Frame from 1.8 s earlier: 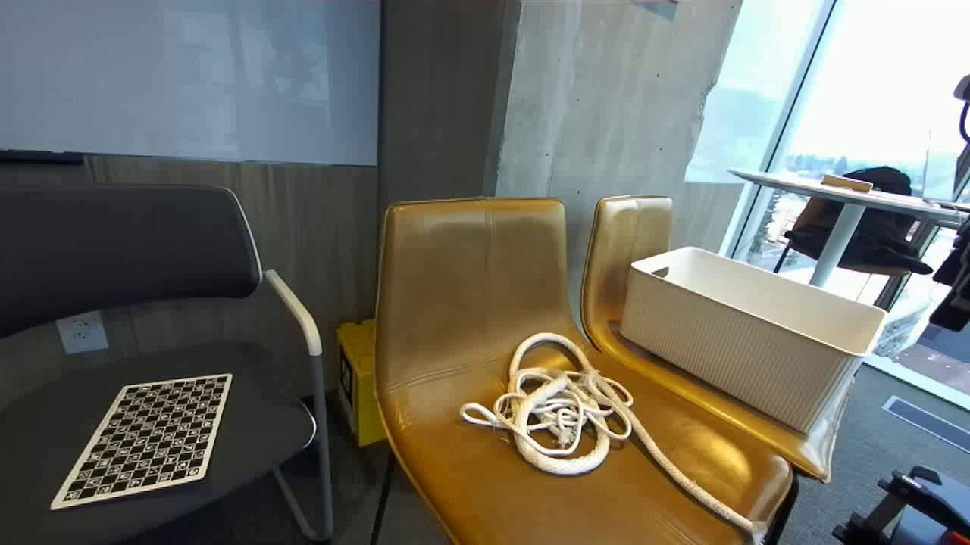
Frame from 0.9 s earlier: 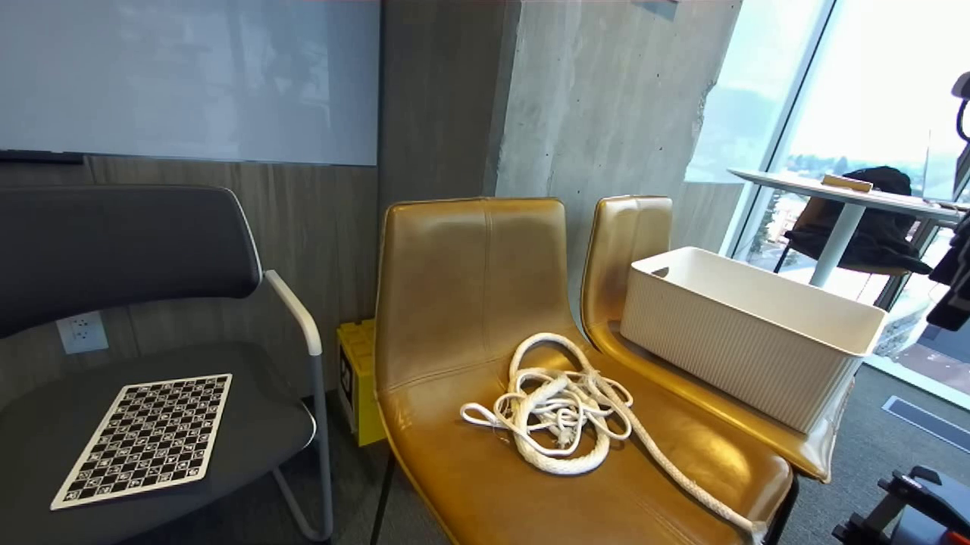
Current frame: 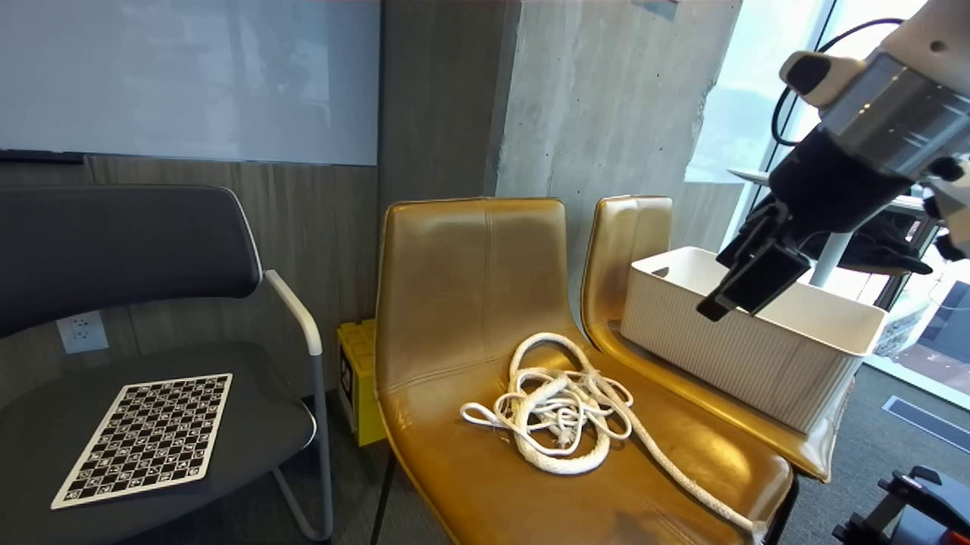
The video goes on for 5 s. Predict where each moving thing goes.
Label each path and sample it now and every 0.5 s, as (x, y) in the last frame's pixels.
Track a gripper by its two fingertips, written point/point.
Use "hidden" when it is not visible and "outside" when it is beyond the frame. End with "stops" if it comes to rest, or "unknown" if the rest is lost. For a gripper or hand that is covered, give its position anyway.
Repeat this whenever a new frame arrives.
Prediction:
tangled thin white cord: (558, 407) (558, 407) (558, 407) (558, 407) (554, 410) (545, 414) (545, 411) (552, 399) (584, 345) (631, 229) (731, 82)
thick white rope: (556, 406) (556, 406) (556, 406) (556, 406) (554, 408) (548, 414) (546, 415) (546, 413) (559, 401) (581, 363) (627, 239)
thick white rope: (649, 448) (649, 448) (649, 448) (649, 448) (648, 448) (645, 448) (644, 447) (642, 442) (640, 419) (623, 361) (629, 185)
gripper: (721, 264)/(705, 311) (616, 277)/(592, 313) (597, 316)/(576, 354) (601, 313)/(578, 347) (573, 363)/(548, 397) (549, 403)/(524, 440) (540, 414)/(529, 434) (541, 409)/(541, 409) (572, 324)/(572, 324) (616, 180)/(616, 180) (721, 36)/(721, 36)

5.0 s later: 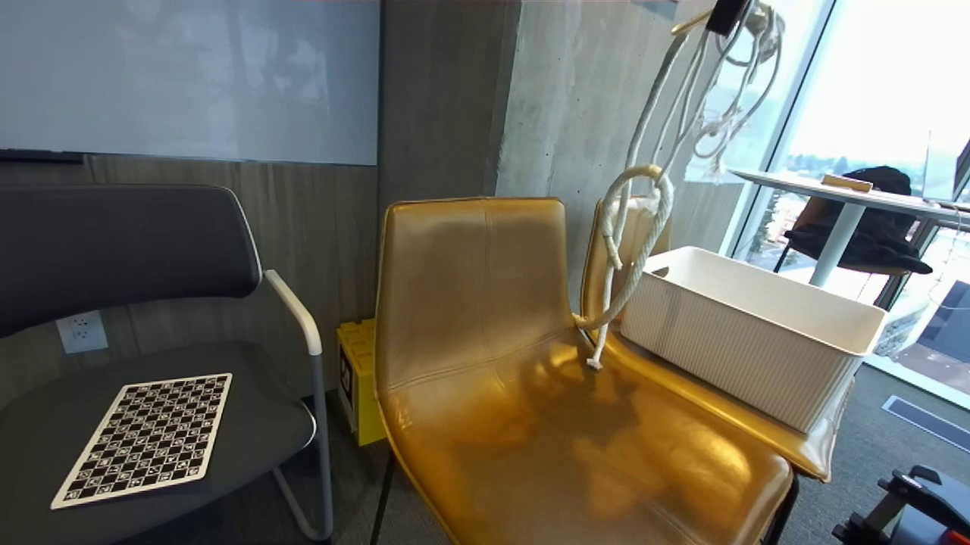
tangled thin white cord: (731, 82) (790, 57) (850, 32) (897, 13) (880, 28) (833, 95) (795, 179) (782, 244) (806, 299) (823, 329) hidden
thick white rope: (627, 239) (696, 214) (764, 189) (811, 173) (786, 199) (763, 243) (729, 269) hidden hidden hidden hidden
thick white rope: (629, 185) (697, 154) (764, 123) (809, 104) (772, 134) (747, 167) (720, 203) (708, 241) (717, 260) (740, 276) hidden
gripper: (721, 36)/(721, 36) outside outside outside outside (820, 50)/(820, 50) (789, 139)/(789, 139) (767, 206)/(767, 206) (797, 285)/(797, 285) (794, 322)/(793, 325) (803, 280)/(793, 298)

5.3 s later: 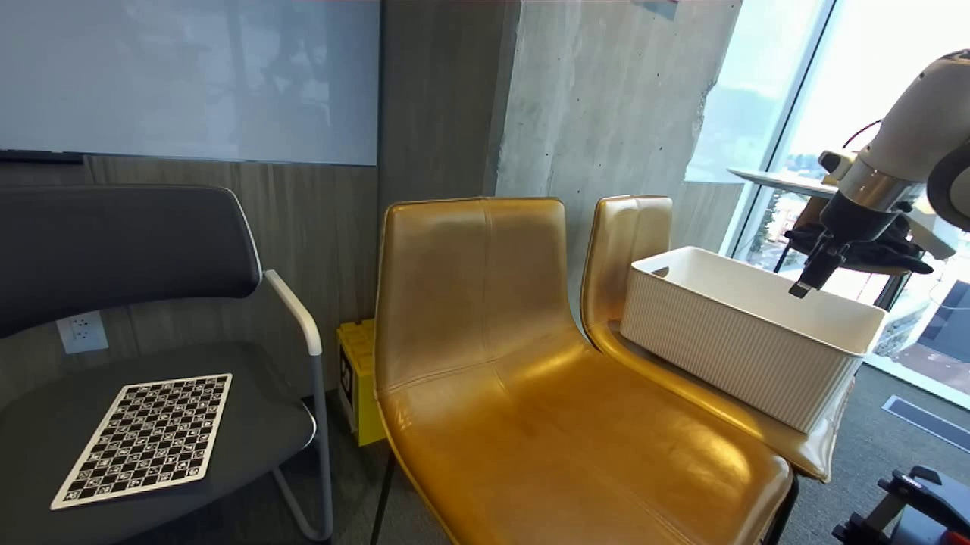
tangled thin white cord: hidden hidden hidden hidden hidden hidden hidden (721, 234) (683, 165) (603, 148) (557, 193)
thick white rope: hidden hidden hidden hidden hidden hidden hidden (735, 301) (706, 276) (662, 299) (633, 317)
gripper: (809, 268)/(796, 294) (801, 306)/(789, 332) (764, 344)/(752, 367) (748, 360)/(743, 384) (735, 363)/(734, 375) (732, 358)/(732, 358) (738, 291)/(738, 291) (728, 197)/(728, 197) (683, 101)/(683, 101) (594, 57)/(594, 57) (551, 116)/(551, 116)

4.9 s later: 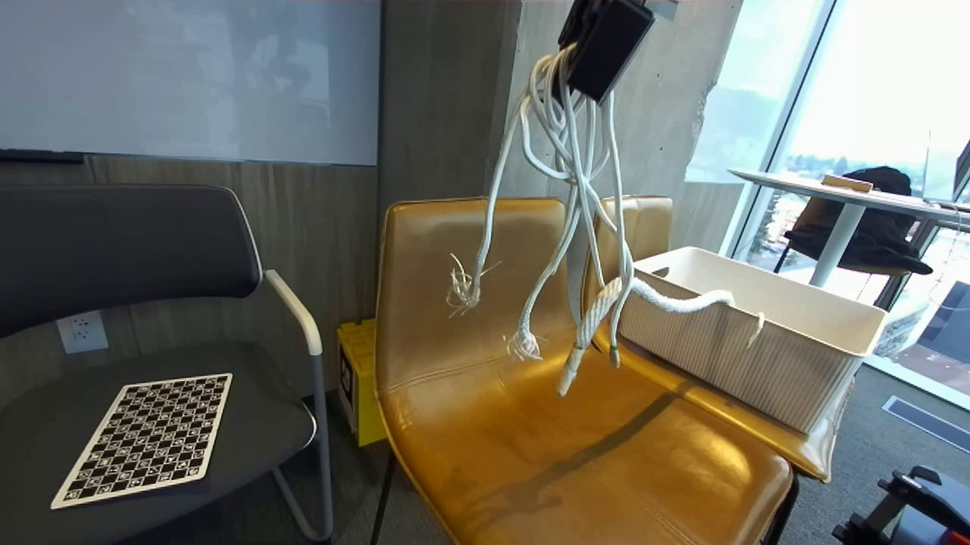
tangled thin white cord: (556, 185) (566, 246) (589, 314) (560, 412) (556, 410) (556, 410) (556, 410) (556, 410) (553, 410) (547, 415) (544, 416)
thick white rope: (635, 313) (624, 343) (642, 372) (641, 378) (641, 378) (641, 378) (641, 378) (641, 378) (638, 378) (589, 368) (565, 394)
gripper: (550, 106)/(550, 106) (575, 178)/(575, 178) (604, 232)/(604, 232) (630, 212)/(639, 234) (670, 210)/(706, 248) (683, 260)/(730, 292) (679, 297)/(726, 325) (682, 313)/(705, 327) (675, 317)/(681, 320) (579, 315)/(585, 320) (521, 330)/(527, 336)

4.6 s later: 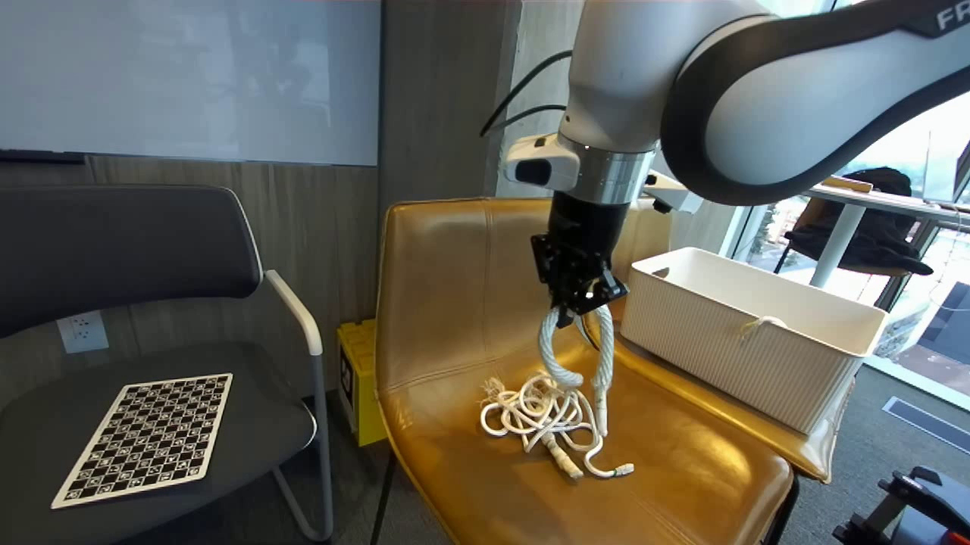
thick white rope: (579, 366) (561, 401) (544, 436) (533, 463) stops
gripper: (556, 318)/(562, 323) (527, 329)/(532, 334) (539, 302)/(552, 321) (594, 274)/(615, 313) (695, 271)/(720, 312) (746, 254)/(766, 290) (746, 277)/(763, 310) (738, 286)/(745, 316) (727, 292)/(719, 318) (742, 302)/(724, 328) (735, 333)/(712, 356)

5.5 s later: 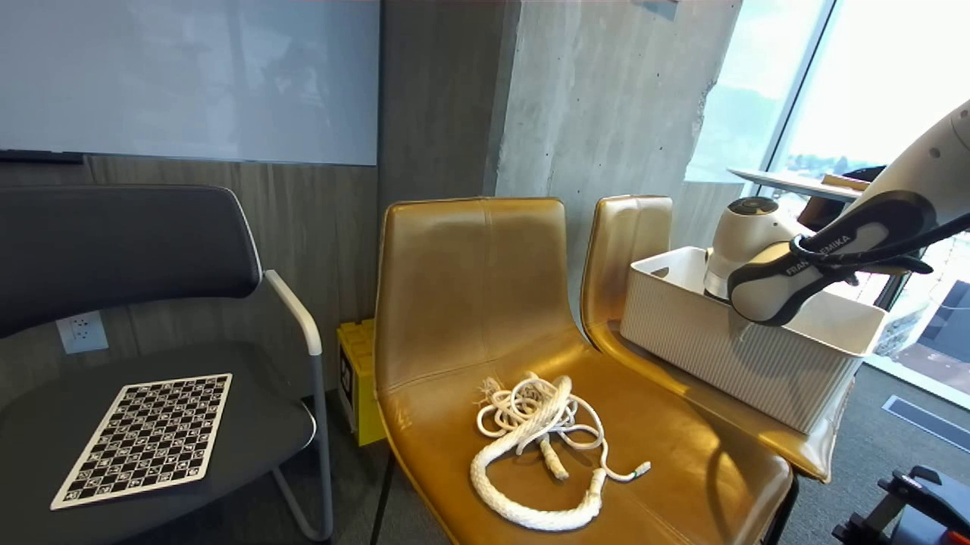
gripper: (720, 337)/(699, 352) (707, 338)/(700, 342) (669, 317)/(668, 318) (641, 259)/(640, 260) (651, 220)/(650, 221) (690, 252)/(684, 269) (698, 314)/(686, 341) (677, 331)/(664, 355) (668, 335)/(662, 345) (667, 319)/(667, 320) (675, 276)/(674, 276)

